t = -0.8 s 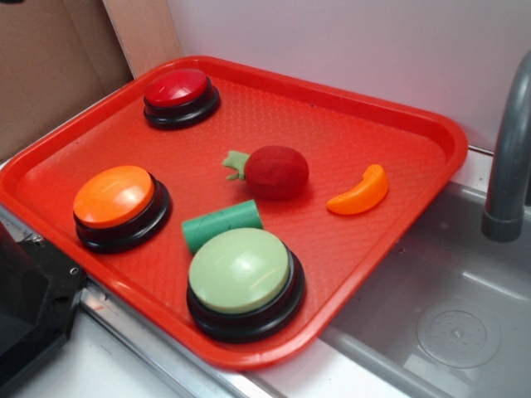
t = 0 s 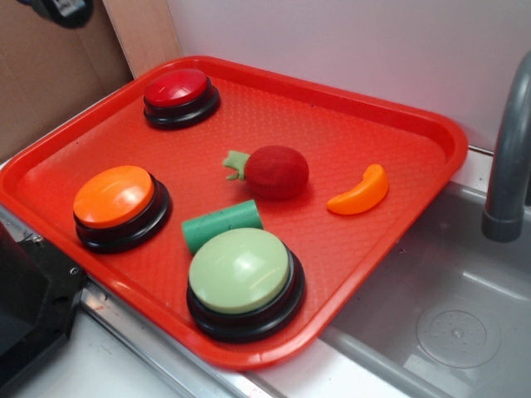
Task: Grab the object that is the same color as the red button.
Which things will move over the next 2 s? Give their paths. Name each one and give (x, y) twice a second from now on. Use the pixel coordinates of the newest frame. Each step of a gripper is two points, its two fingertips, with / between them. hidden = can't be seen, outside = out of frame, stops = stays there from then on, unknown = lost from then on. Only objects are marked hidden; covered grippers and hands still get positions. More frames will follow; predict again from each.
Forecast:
robot's right gripper: (59, 19)/(93, 34) (178, 53)/(202, 83) (252, 110)/(271, 144) (289, 166)/(300, 207) (286, 179)/(295, 211)

